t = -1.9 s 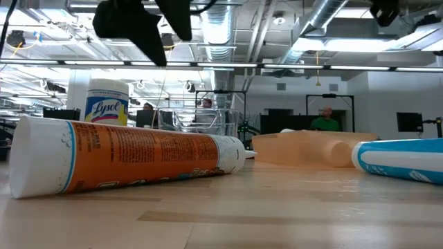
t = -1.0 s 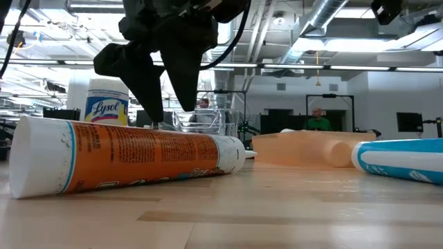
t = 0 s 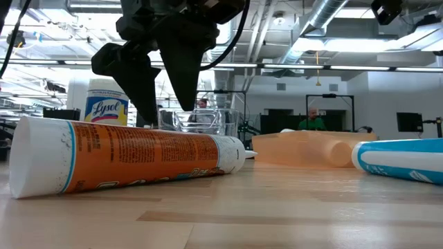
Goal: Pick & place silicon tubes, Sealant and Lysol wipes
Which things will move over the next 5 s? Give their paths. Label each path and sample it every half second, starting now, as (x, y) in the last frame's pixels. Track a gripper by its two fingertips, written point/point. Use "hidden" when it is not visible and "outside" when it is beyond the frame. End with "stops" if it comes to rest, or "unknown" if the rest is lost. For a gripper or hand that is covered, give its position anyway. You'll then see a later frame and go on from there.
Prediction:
orange and white sealant tube: (130, 156) (130, 156) (131, 156) (133, 156) (132, 156) (126, 118) (164, 41) (234, 10) (265, 2) (267, 1) (269, 1)
robot's left gripper: (152, 125)/(185, 111) (152, 125)/(191, 107) (158, 125)/(198, 104) (151, 172)/(192, 169) (137, 194)/(176, 199) (135, 156)/(159, 158) (176, 77)/(202, 61) (247, 33)/(268, 18) outside outside outside

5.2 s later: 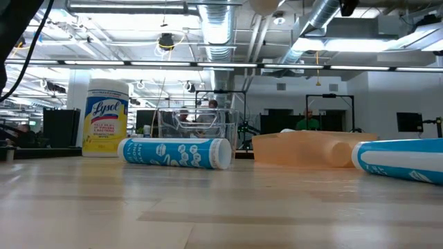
orange and white sealant tube: (269, 1) (271, 1) hidden hidden hidden (282, 3) (286, 9) (290, 25) (288, 69) (287, 113) (292, 125)
robot's left gripper: outside outside outside outside outside outside outside outside (195, 17)/(221, 13) stops
robot's right gripper: outside outside outside outside outside outside outside outside/(282, 5) (271, 51)/(277, 59) (259, 98)/(267, 103) (261, 117)/(270, 121)

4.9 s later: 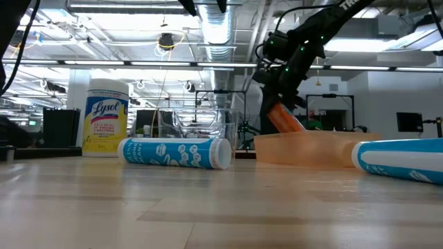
orange and white sealant tube: (291, 124) (293, 126) (296, 134) (299, 142) stops
robot's left gripper: (195, 18)/(222, 14) (195, 17)/(222, 13) (196, 13)/(223, 8) (196, 12)/(223, 7) (196, 12)/(223, 7) (196, 12)/(223, 7) (196, 10)/(223, 1) (195, 6)/outside stops
robot's right gripper: (260, 116)/(269, 121) (265, 119)/(275, 124) (266, 120)/(278, 125) (268, 121)/(281, 126) (296, 127)/(304, 130) (320, 101)/(325, 103) (343, 65)/(345, 72) (368, 47)/(375, 56) (365, 83)/(359, 85) (351, 110)/(339, 108) (347, 125)/(331, 121)

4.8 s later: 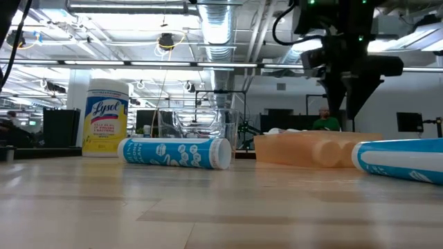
orange and white sealant tube: (301, 144) (301, 144) (301, 144) (304, 144) (315, 145) (325, 146) (329, 146) stops
translucent orange plastic bin: (318, 149) (318, 149) (318, 149) (322, 149) (339, 149) (351, 149) stops
robot's right gripper: (349, 119)/(334, 115) (349, 135)/(332, 130) (350, 147)/(336, 142) (342, 149)/(341, 149) (340, 150)/(340, 150) (341, 150)/(341, 150) (348, 151)/(348, 151) (351, 148)/(348, 147) (361, 124)/(351, 124) outside/(442, 95) outside

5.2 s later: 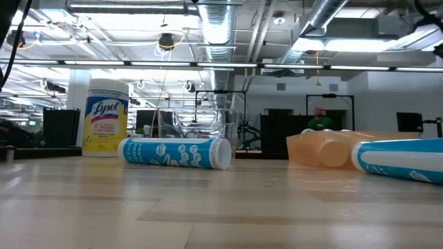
blue and white silicone tube: (413, 161) (413, 161) (413, 161) (413, 161) (406, 161) (400, 160) (398, 160) (398, 160) (400, 160) (400, 160) (396, 161)
blue and white silicone tube: hidden hidden hidden hidden hidden hidden hidden hidden hidden (429, 146) (402, 68)
robot's left gripper: (196, 4)/outside (196, 4)/outside (196, 5)/outside (196, 5)/outside (197, 4)/outside (197, 4)/outside (197, 4)/outside (198, 4)/outside (198, 4)/outside (201, 3)/outside (206, 4)/outside
robot's right gripper: outside outside outside outside outside outside outside outside outside outside (412, 94)/(421, 110)

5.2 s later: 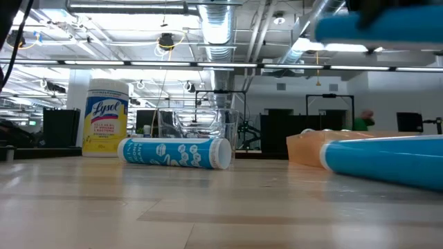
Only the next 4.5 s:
blue and white silicone tube: (389, 29) (353, 10) hidden hidden hidden hidden hidden hidden (213, 83) (211, 109)
robot's left gripper: (215, 2)/outside outside outside outside outside outside outside (235, 22)/(248, 17) (217, 83)/(229, 82) (211, 112)/(225, 112)
robot's right gripper: (361, 37)/(368, 59) outside/(301, 15) outside outside outside outside outside outside/(300, 20) outside/(305, 24) outside/(307, 26)

